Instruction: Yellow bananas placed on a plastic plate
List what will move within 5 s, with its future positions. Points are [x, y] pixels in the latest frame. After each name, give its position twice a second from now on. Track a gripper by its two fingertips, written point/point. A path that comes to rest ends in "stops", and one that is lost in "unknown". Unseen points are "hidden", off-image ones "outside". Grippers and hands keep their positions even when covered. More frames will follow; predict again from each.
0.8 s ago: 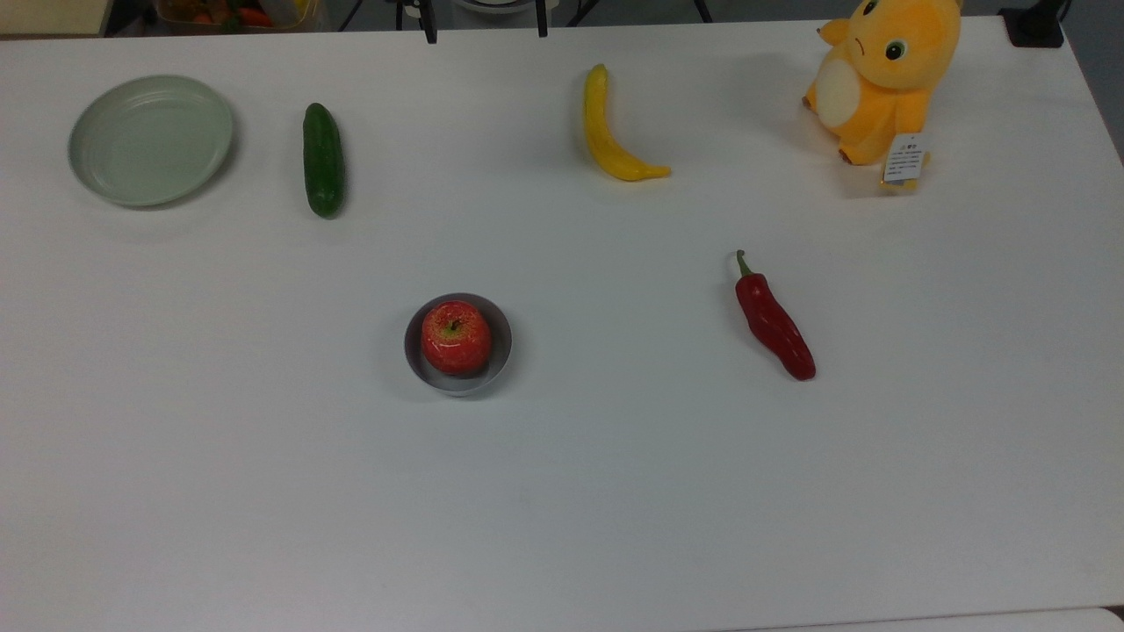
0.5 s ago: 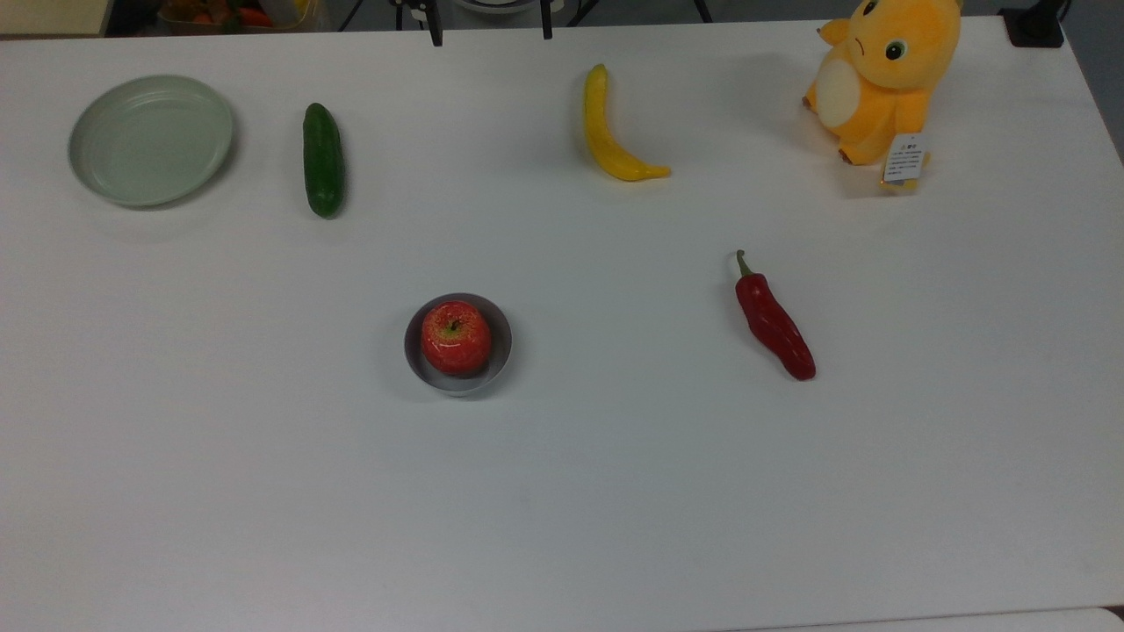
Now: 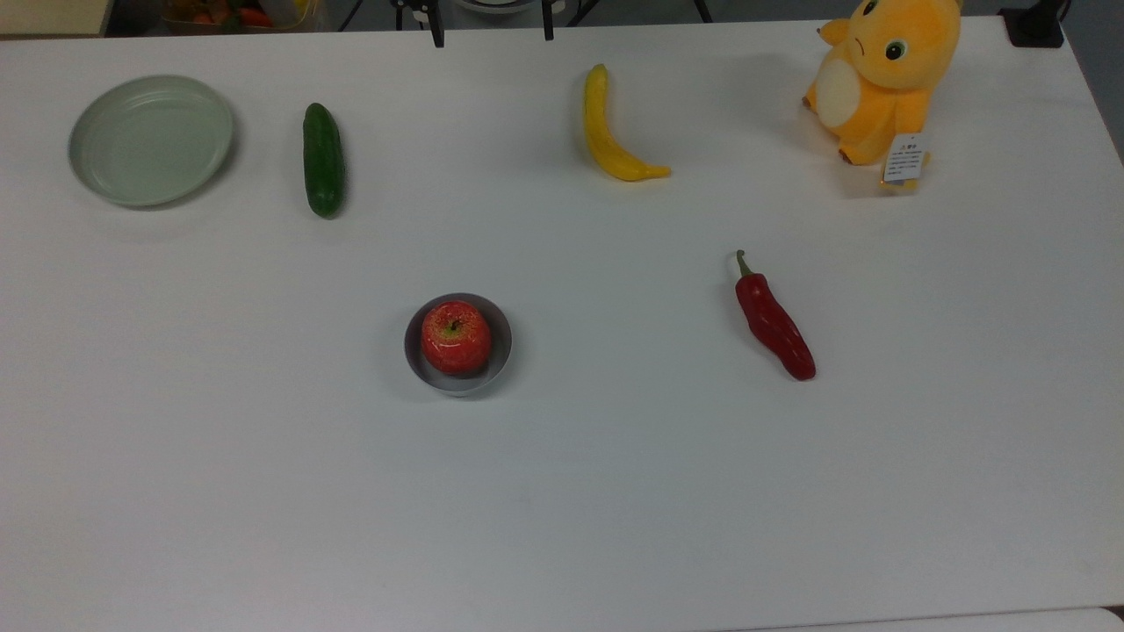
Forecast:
yellow banana: [609, 135] [609, 135] [609, 135] [609, 135] [609, 135] [609, 135] [609, 135] [610, 135] [615, 132] [615, 129] [617, 113]
black two-finger robot gripper: [439, 46]/[550, 39] [459, 52]/[566, 44] [562, 60]/[653, 39] [585, 80]/[667, 59] [593, 100]/[666, 83] [579, 118]/[650, 103] [579, 124]/[640, 113] [583, 128]/[629, 120] [592, 128]/[615, 123] [590, 126]/[615, 120] [588, 108]/[613, 101]

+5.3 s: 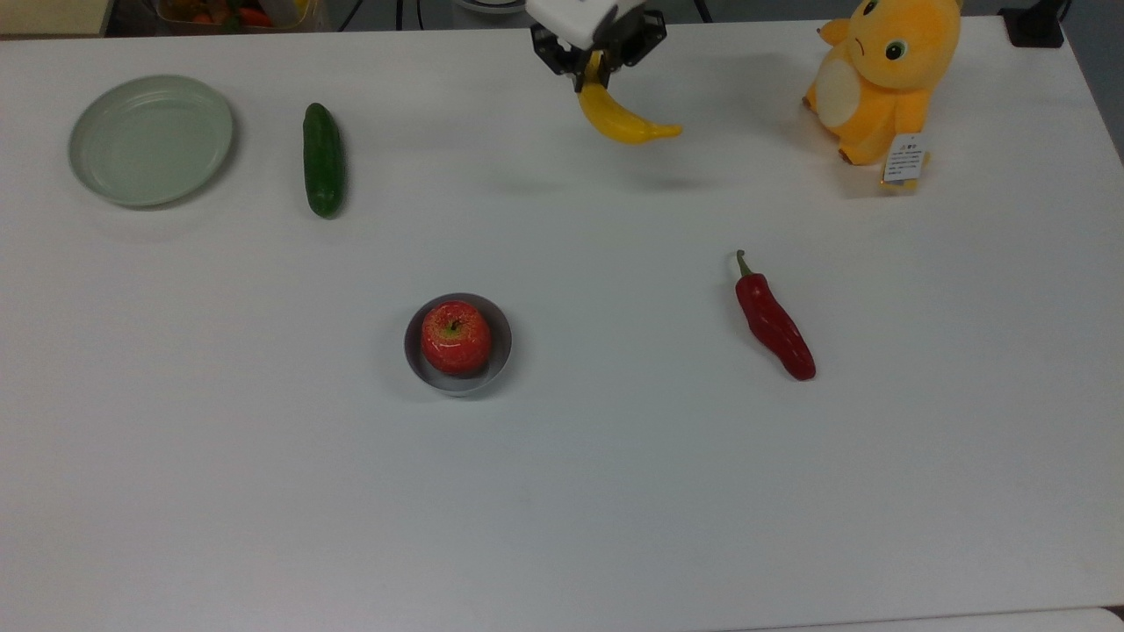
yellow banana: [608, 97] [519, 56] [363, 39] [228, 42] [175, 91] [150, 121] [137, 133] [135, 144] stops
black two-finger robot gripper: [578, 90]/[604, 83] [486, 45]/[515, 42] [331, 26]/[365, 23] [199, 30]/[230, 30] [150, 75]/[178, 76] [122, 106]/[148, 108] [100, 115]/[138, 117] [84, 118]/[141, 120] [62, 95]/[150, 100] [63, 19]/[160, 33] outside

